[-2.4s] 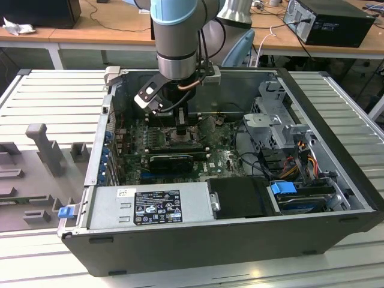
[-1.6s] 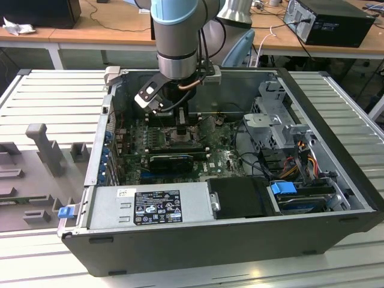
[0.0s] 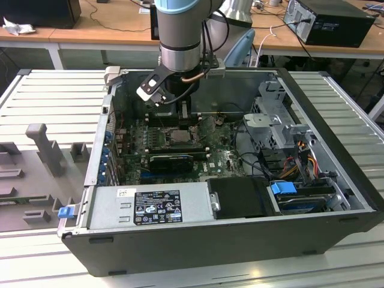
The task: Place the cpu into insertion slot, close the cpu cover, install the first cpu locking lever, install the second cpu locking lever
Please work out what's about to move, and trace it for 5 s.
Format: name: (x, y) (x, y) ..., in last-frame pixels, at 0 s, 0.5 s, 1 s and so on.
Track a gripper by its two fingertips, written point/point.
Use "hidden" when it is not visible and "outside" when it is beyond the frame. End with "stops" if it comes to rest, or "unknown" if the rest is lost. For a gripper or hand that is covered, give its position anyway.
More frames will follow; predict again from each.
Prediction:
gripper: (184, 130)/(184, 130) (184, 130)/(184, 129) (184, 129)/(184, 129) (184, 128)/(184, 128) (185, 128)/(185, 127) (184, 126)/(184, 126) (184, 125)/(184, 125) (186, 125)/(186, 125) (187, 123)/(187, 123) (188, 121)/(188, 120) (190, 121)/(190, 120)

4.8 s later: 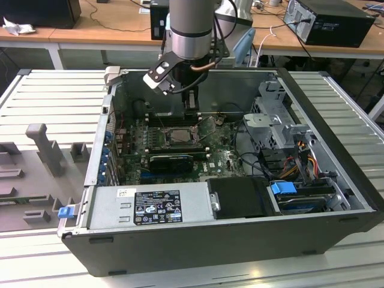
gripper: (189, 121)/(189, 120) (191, 120)/(191, 120) (192, 120)/(192, 120) (194, 120)/(194, 120) (195, 119)/(195, 119) (196, 119)/(196, 119) (199, 119)/(199, 119) (201, 119)/(201, 119) (203, 119)/(203, 119) (206, 119)/(206, 119) (208, 119)/(208, 119)

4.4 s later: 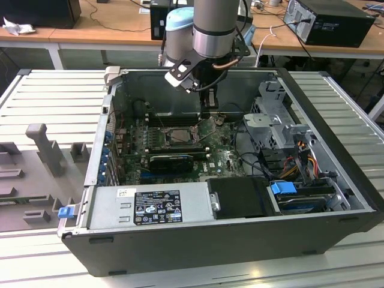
gripper: (205, 119)/(205, 119) (208, 119)/(208, 119) (209, 119)/(209, 119) (211, 119)/(211, 119) (213, 119)/(213, 119) (215, 119)/(215, 119) (218, 119)/(218, 119) (221, 119)/(221, 119) (222, 119)/(222, 119) (222, 120)/(222, 120) (222, 122)/(222, 122)

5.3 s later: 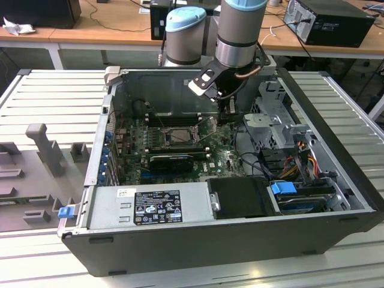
gripper: (222, 124)/(222, 124) (220, 126)/(220, 126) (218, 126)/(218, 126) (217, 126)/(217, 126) (217, 126)/(217, 126) (216, 126)/(216, 126) (214, 126)/(214, 126) (214, 126)/(214, 126) stops

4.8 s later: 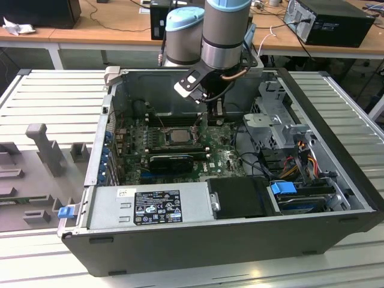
gripper: (211, 126)/(211, 126) (210, 126)/(210, 126) (210, 126)/(210, 126) (209, 126)/(209, 126) (209, 126)/(209, 126) (209, 126)/(209, 126) (207, 126)/(207, 126) (206, 126)/(206, 126) (204, 127)/(204, 126) stops

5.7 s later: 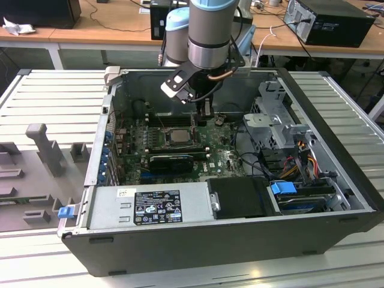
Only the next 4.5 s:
metal cpu socket cover: (194, 125) (191, 128) (187, 131) (183, 134) stops
gripper: (201, 127)/(201, 126) (200, 127)/(200, 126) (199, 127)/(199, 127) (198, 127)/(198, 127) (197, 127)/(197, 127) (196, 127)/(196, 127) (194, 127)/(194, 127) (192, 127)/(192, 127) (187, 128)/(187, 128) (183, 128)/(183, 128)

